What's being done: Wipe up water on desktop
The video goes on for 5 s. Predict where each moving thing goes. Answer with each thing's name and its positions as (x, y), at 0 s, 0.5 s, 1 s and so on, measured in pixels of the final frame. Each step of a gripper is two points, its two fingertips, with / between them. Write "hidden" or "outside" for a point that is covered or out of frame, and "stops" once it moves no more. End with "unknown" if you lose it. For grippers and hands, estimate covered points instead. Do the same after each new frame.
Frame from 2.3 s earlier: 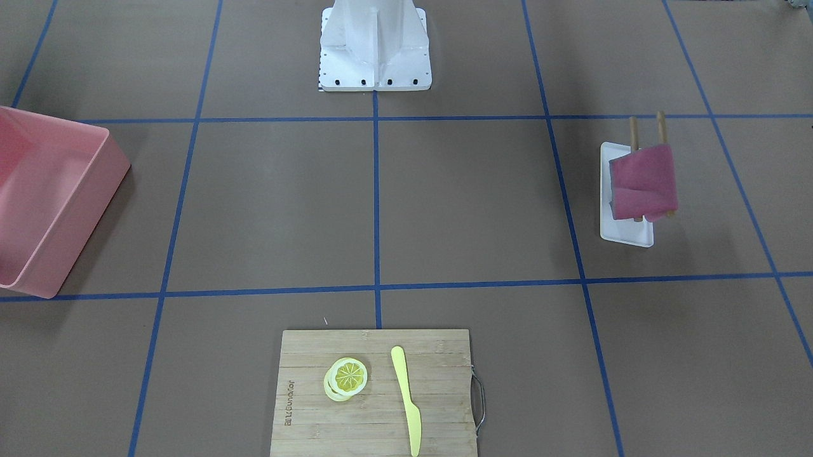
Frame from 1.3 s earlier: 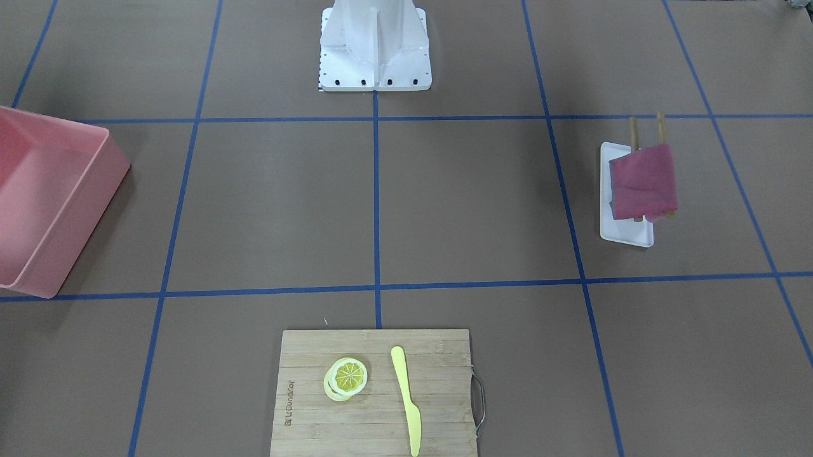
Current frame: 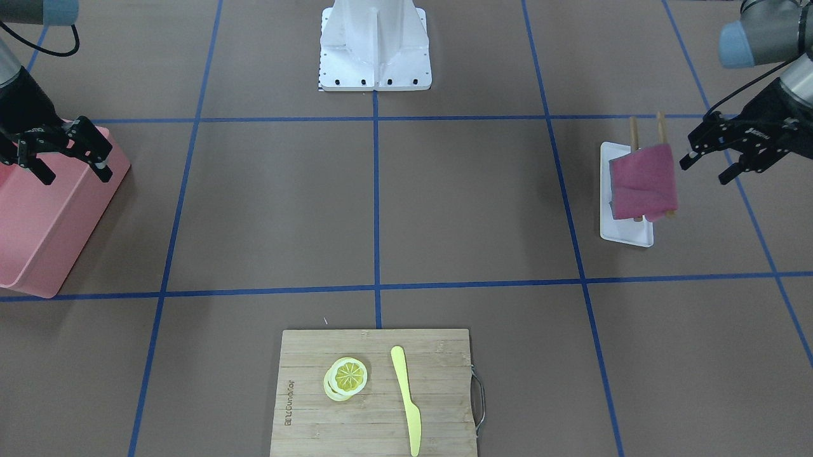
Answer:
pink cloth: (643, 183) (640, 183) (639, 183) (639, 183) (639, 183) (640, 183) (641, 184) (584, 183) (520, 182) (457, 182) (441, 182)
robot's left gripper: (724, 181)/(685, 166) (672, 211)/(651, 203) (663, 211)/(655, 208) (684, 213)/(653, 201) (678, 212)/(660, 205) (672, 210)/(665, 207) (670, 203)/(669, 203) (675, 204)/(675, 204) (621, 200)/(621, 200) (489, 173)/(489, 173) (433, 160)/(433, 160)
robot's right gripper: (106, 180)/(52, 183) (123, 176)/(70, 179) (126, 176)/(73, 180) (128, 176)/(75, 180) (128, 177)/(75, 181) (128, 178)/(74, 182) (141, 180)/(87, 186) (272, 173)/(218, 190) (384, 151)/(335, 169) (440, 170)/(397, 183) (450, 165)/(404, 179)

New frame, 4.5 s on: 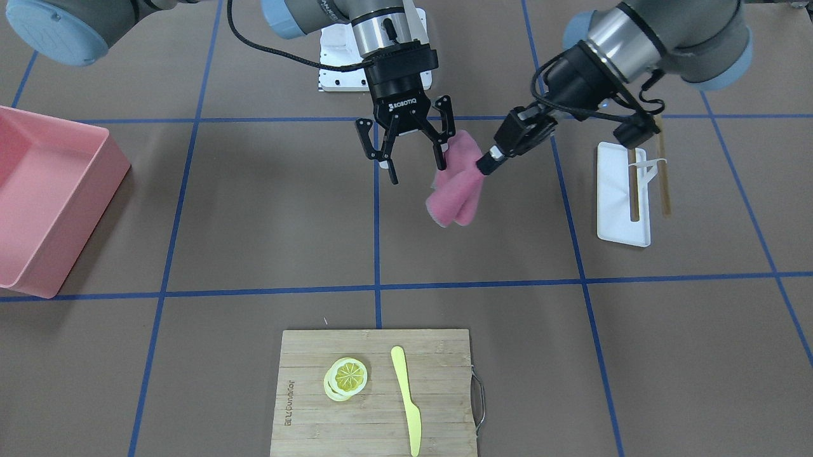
pink cloth: (456, 182) (441, 182) (420, 184) (409, 180) (413, 166) (400, 168) (387, 171) (372, 175) (304, 209) (273, 218) (247, 222)
robot's left gripper: (488, 173)/(488, 173) (433, 160)/(433, 160) (429, 161)/(428, 161) (424, 161)/(424, 161) (427, 143)/(427, 143) (423, 140)/(423, 140) (436, 146)/(435, 146) (569, 173)/(545, 170) (770, 192)/(731, 184) outside outside
robot's right gripper: (440, 170)/(397, 183) (450, 164)/(404, 179) (461, 127)/(411, 146) (455, 106)/(408, 126) (439, 127)/(401, 141) (427, 138)/(409, 144) (402, 148)/(400, 148) (372, 155)/(370, 156) (306, 189)/(304, 190) (231, 197)/(230, 197) (214, 198)/(212, 198)

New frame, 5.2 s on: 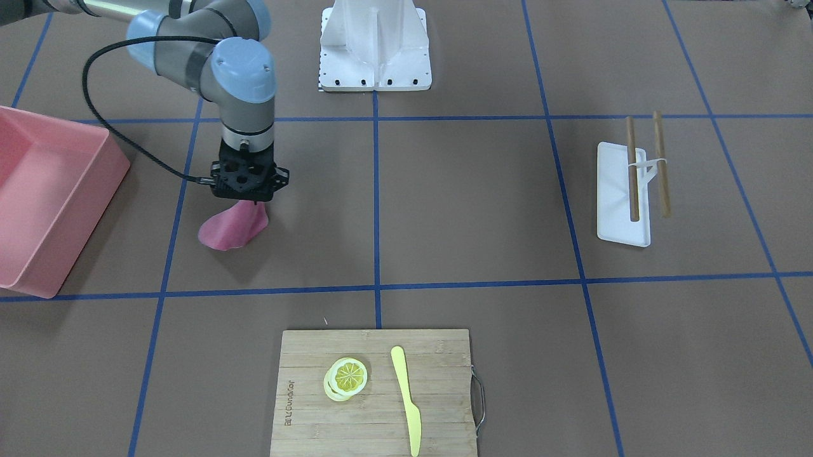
pink cloth: (235, 225) (356, 212) (331, 205) (278, 199) (225, 193) (337, 200) (332, 182) (173, 171) (29, 164) (38, 177) (47, 190)
robot's right gripper: (255, 201)/(254, 201) (372, 187)/(371, 187) (325, 176)/(323, 176) (208, 159)/(207, 158) (245, 174)/(244, 174) (354, 176)/(353, 176) (261, 140)/(260, 140) (82, 134)/(80, 134) outside outside outside

